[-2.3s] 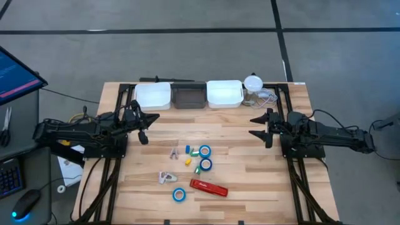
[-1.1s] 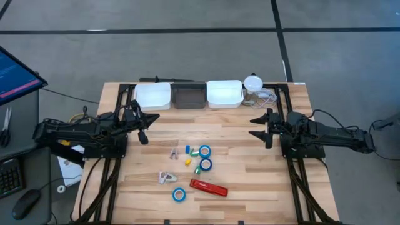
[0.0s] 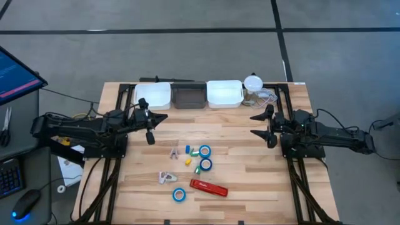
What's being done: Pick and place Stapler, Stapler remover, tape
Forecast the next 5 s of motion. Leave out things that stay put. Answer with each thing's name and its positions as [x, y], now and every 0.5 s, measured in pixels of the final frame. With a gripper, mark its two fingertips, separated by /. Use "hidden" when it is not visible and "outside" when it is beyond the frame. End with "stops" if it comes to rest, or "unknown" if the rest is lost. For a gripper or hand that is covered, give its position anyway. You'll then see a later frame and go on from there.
robot's left gripper: [168, 115]/[168, 116] [168, 115]/[168, 116] [181, 129]/[181, 129] [173, 137]/[173, 137] [172, 139]/[172, 139] [171, 145]/[171, 145] [170, 151]/[171, 152] [164, 155]/[170, 157] [166, 156]/[171, 158] [168, 155]/[172, 157] [168, 154]/[173, 156]
robot's right gripper: [250, 130]/[250, 118] [250, 127]/[250, 116] [246, 126]/[248, 115] [246, 122]/[249, 112] [246, 124]/[250, 114] [249, 121]/[254, 113] stops

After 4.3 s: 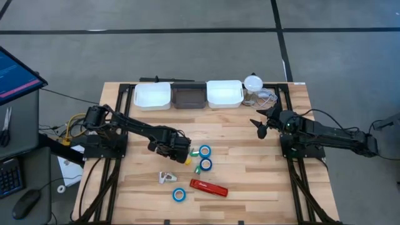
robot's left gripper: [167, 156]/[172, 158] [168, 153]/[173, 155] [168, 154]/[173, 156] [170, 155]/[171, 155] [171, 153]/[171, 153] [173, 130]/[173, 131] [158, 95]/[158, 95] [154, 95]/[154, 95] [154, 98]/[154, 99] [155, 98]/[156, 98] [160, 100]/[161, 101]

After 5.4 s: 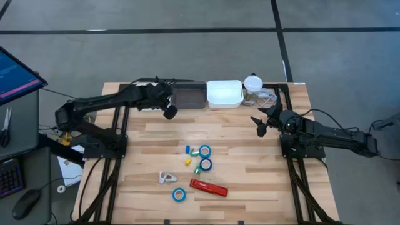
robot's left gripper: [168, 102]/[168, 102] [174, 119]/[175, 119] [184, 133]/[184, 133] [200, 138]/[200, 139] [205, 134]/[205, 140] [208, 141]/[208, 147] [207, 143]/[207, 149] [192, 129]/[193, 133] [171, 132]/[171, 133] [165, 130]/[165, 131] [165, 129]/[165, 131]
robot's right gripper: [251, 117]/[257, 109] [249, 120]/[255, 111] [247, 123]/[251, 115] [247, 124]/[251, 115] [247, 125]/[251, 116] [247, 125]/[251, 116] [247, 125]/[251, 117] [243, 128]/[246, 121] [227, 134]/[228, 129] [218, 138]/[221, 134] [206, 146]/[208, 142]

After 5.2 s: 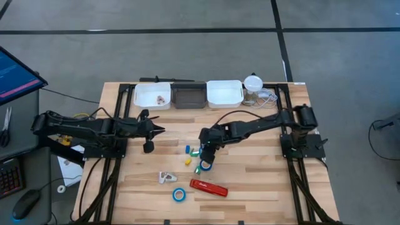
light blue tape roll: [205, 151] [205, 151] hidden hidden hidden [214, 104] [217, 93] [217, 93] [217, 92] hidden hidden
robot's right gripper: [203, 150]/[205, 146] [206, 146]/[212, 140] [206, 152]/[210, 147] [207, 149]/[208, 148] [208, 129]/[208, 128] [218, 101]/[219, 100] [221, 89]/[222, 88] [219, 90]/[219, 89] [216, 89]/[216, 88] [217, 93]/[220, 88] [213, 101]/[213, 98]

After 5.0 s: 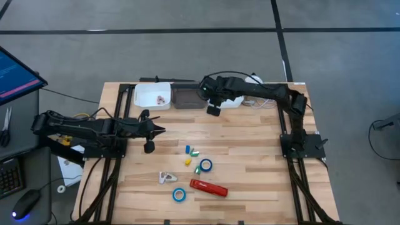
robot's left gripper: [165, 130]/[166, 131] [166, 130]/[166, 131] [167, 128]/[167, 128] [182, 126]/[182, 126] [179, 132]/[179, 132] [188, 141]/[188, 141] [186, 150]/[186, 150] [185, 145]/[188, 146] [185, 147]/[191, 149] stops
robot's right gripper: [213, 101]/[213, 98] [214, 115]/[214, 115] [230, 118]/[230, 118] [237, 114]/[237, 114] [237, 111]/[237, 111] [240, 105]/[240, 105] [243, 101]/[243, 101] stops

